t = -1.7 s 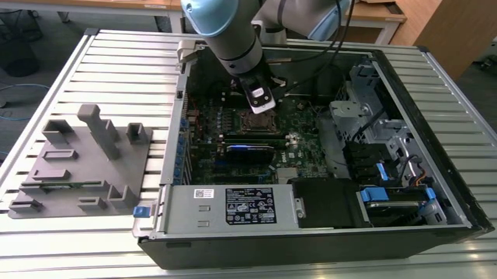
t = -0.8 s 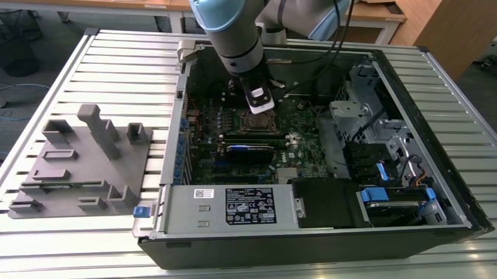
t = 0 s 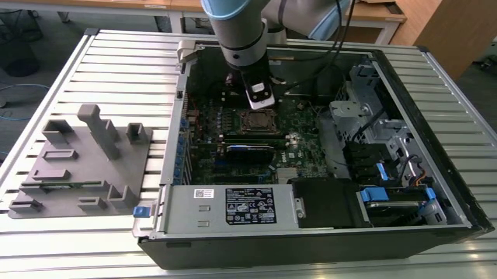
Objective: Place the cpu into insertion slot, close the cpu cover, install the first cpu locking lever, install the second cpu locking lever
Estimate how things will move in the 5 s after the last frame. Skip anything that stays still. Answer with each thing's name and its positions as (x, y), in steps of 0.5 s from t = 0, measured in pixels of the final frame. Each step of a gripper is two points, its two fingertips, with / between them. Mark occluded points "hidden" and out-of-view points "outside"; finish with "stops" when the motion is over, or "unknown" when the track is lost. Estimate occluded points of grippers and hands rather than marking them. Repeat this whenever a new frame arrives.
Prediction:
gripper: (260, 110)/(260, 110) (257, 112)/(257, 112) (252, 115)/(252, 115) (251, 116)/(251, 116) (253, 116)/(252, 116) (252, 116)/(252, 116) (248, 118)/(248, 118) (246, 121)/(246, 121) (247, 121)/(246, 121) (251, 120)/(250, 120) (255, 120)/(254, 120)

